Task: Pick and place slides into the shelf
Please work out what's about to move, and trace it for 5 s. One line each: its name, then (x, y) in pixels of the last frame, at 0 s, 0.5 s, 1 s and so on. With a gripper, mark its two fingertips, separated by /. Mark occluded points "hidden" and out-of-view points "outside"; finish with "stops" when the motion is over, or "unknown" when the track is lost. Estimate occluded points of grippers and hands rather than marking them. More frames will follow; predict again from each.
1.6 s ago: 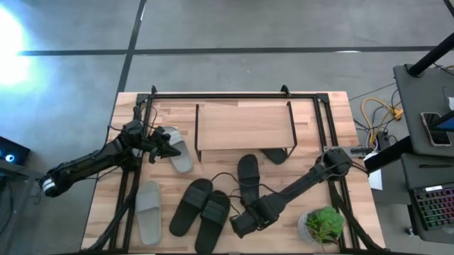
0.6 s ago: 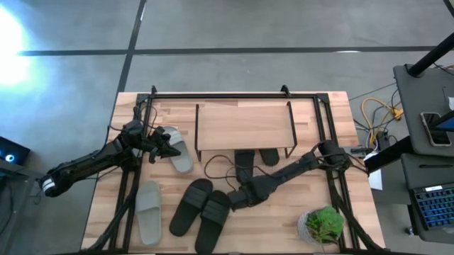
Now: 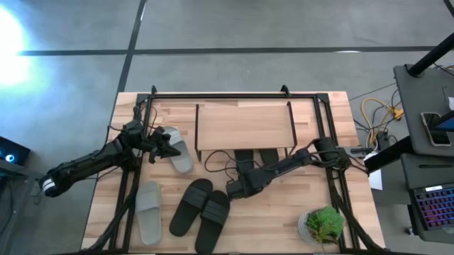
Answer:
robot's left gripper: (181, 154)/(181, 154) (181, 154)/(181, 154) (181, 154)/(181, 154) (181, 154)/(181, 154) (181, 153)/(181, 153) (182, 145)/(182, 145) (181, 142)/(181, 142) (179, 137)/(179, 137) stops
robot's right gripper: (245, 175)/(245, 175) (243, 183)/(243, 183) (251, 167)/(251, 167) (241, 115)/(242, 115) (243, 87)/(243, 87) (232, 87)/(232, 87) (234, 95)/(234, 95) (233, 104)/(233, 104) (229, 115)/(229, 115) (237, 123)/(237, 123) (239, 110)/(239, 110)

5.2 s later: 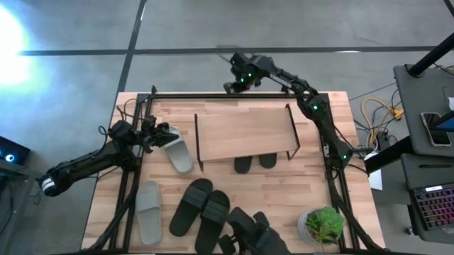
robot's left gripper: (179, 137)/(179, 137) (179, 137)/(179, 137) (179, 137)/(179, 137) (182, 149)/(182, 149) (191, 136)/(191, 136) (203, 131)/(203, 131) (202, 126)/(202, 126) (204, 120)/(204, 120) (198, 121)/(198, 121) (177, 138)/(177, 138) (166, 148)/(166, 148)
robot's right gripper: (234, 94)/(234, 94) (249, 103)/(249, 103) (247, 177)/(247, 177) (233, 184)/(233, 184) (229, 178)/(229, 178) (227, 176)/(227, 176) (225, 184)/(225, 184) (228, 182)/(228, 182) (228, 182)/(228, 182) (237, 189)/(237, 189) (228, 180)/(228, 180)

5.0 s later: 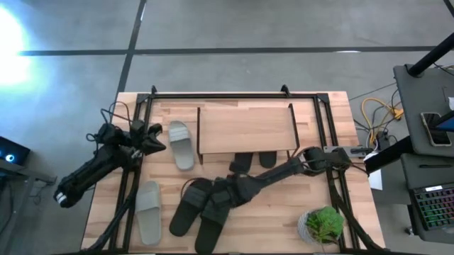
robot's left gripper: (166, 148)/(166, 148) (168, 149)/(168, 149) (168, 148)/(168, 148) (169, 146)/(169, 146) (158, 139)/(158, 139) (160, 130)/(160, 130) (142, 121)/(142, 121) (109, 128)/(109, 128) (151, 126)/(151, 126) (173, 118)/(173, 118) (174, 114)/(174, 114)
robot's right gripper: (228, 180)/(228, 180) (231, 167)/(231, 167) (242, 163)/(242, 163) (240, 159)/(240, 159) (242, 157)/(242, 157) (211, 160)/(212, 156) (213, 158)/(214, 145) (185, 156)/(186, 144) (211, 150)/(219, 142) (232, 159)/(234, 158) (237, 160)/(238, 160)

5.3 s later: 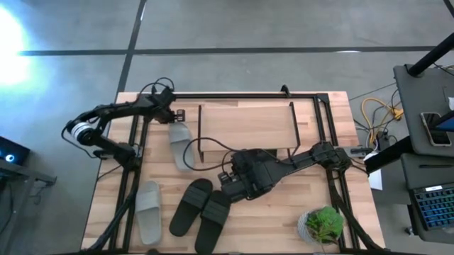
light grey slide: (181, 147) (184, 154) (186, 161) (188, 166) (190, 167) (191, 168) (193, 171) stops
large black slide: (191, 207) (192, 209) (193, 212) (194, 215) (196, 217) (196, 217) stops
large black slide: (212, 222) (213, 224) (214, 227) (215, 230) (216, 232) (216, 233) (218, 235) (218, 236) (218, 236) (218, 236) (224, 231)
robot's left gripper: (174, 119)/(174, 119) (180, 124)/(180, 124) (180, 139)/(180, 139) (186, 148)/(186, 148) (175, 141)/(175, 141) (184, 145)/(184, 145) (183, 149)/(183, 149) (177, 148)/(177, 148) stops
robot's right gripper: (238, 162)/(238, 162) (238, 161)/(238, 161) (238, 158)/(239, 158) (239, 151)/(239, 151) (217, 163)/(217, 157) (216, 166)/(218, 158) (222, 182)/(223, 173) (239, 222)/(238, 213) outside/(231, 253) outside/(221, 250) outside/(213, 248)

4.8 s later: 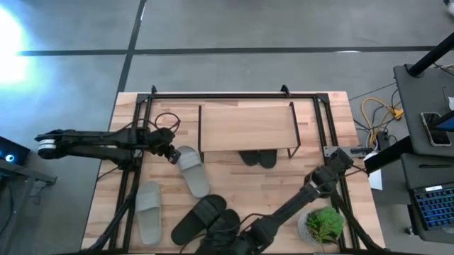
large black slide: (218, 236) (233, 224) (247, 212) (250, 210) stops
robot's left gripper: (178, 151)/(178, 151) (177, 151)/(177, 151) (178, 151)/(178, 151) (178, 151)/(178, 151) (179, 149)/(179, 149) (178, 153)/(178, 153) (178, 150)/(178, 150) (182, 152)/(182, 152) (186, 163)/(186, 163) (183, 155)/(183, 155) (175, 147)/(175, 147)
robot's right gripper: outside/(217, 252) (219, 247)/(221, 240) (244, 217)/(248, 212) (236, 212)/(241, 206) (222, 205)/(227, 198) (216, 199)/(219, 188) (203, 183)/(203, 170) (194, 183)/(192, 171) (195, 181)/(193, 169) (201, 185)/(197, 175) (196, 186)/(192, 176)

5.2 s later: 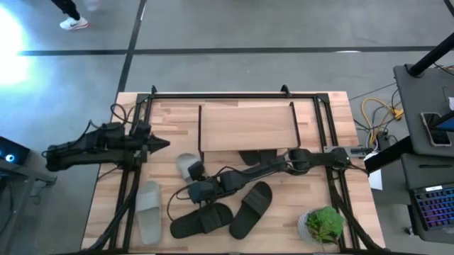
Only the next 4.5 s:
light grey slide: (196, 178) (194, 176) (194, 175) (188, 179) (204, 190) (217, 180) (220, 165) (223, 160) (223, 154) (223, 145)
robot's left gripper: (171, 145)/(171, 145) (168, 144)/(168, 144) (169, 144)/(169, 144) (169, 144)/(169, 144) (170, 145)/(170, 145) (170, 145)/(170, 145) (170, 145)/(170, 145) (170, 145)/(170, 145) (171, 148)/(171, 148) (172, 157)/(172, 157)
robot's right gripper: (196, 184)/(191, 175) (192, 171)/(189, 162) (192, 166)/(190, 161) (189, 165)/(189, 165) (208, 182)/(208, 182) (217, 167)/(217, 166) (222, 154)/(222, 154) (223, 160)/(223, 154) (219, 188)/(221, 185) (204, 189)/(204, 189)

